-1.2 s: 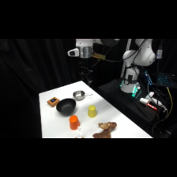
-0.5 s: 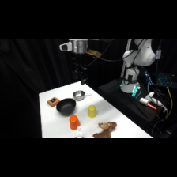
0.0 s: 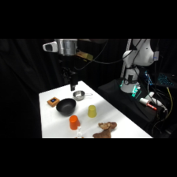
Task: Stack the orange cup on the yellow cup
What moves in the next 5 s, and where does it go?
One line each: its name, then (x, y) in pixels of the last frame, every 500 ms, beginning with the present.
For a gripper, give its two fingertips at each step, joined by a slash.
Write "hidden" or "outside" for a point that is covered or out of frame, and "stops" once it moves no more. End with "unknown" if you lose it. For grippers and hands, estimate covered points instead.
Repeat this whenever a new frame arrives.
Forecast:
orange cup: (74, 123) (74, 123) (74, 123) (74, 123) (74, 123) (75, 124) (77, 121) (79, 116) (87, 104) (88, 101) (88, 100)
gripper: (66, 83)/(73, 90) (64, 94)/(69, 103) (64, 103)/(68, 112) (66, 110)/(70, 119) (70, 115)/(74, 125) (74, 118)/(78, 127) (75, 119)/(79, 126) (78, 111)/(82, 119) (85, 98)/(90, 105) (89, 95)/(93, 101) (88, 96)/(92, 101)

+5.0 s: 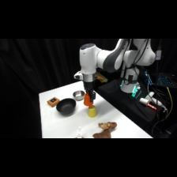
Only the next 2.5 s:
orange cup: (88, 100) (91, 103) (92, 106) (92, 107) (92, 108) (93, 110)
gripper: (88, 96)/(92, 101) (89, 98)/(94, 104) (91, 101)/(95, 107) (91, 103)/(97, 110) (90, 102)/(96, 110) (91, 94)/(97, 101)

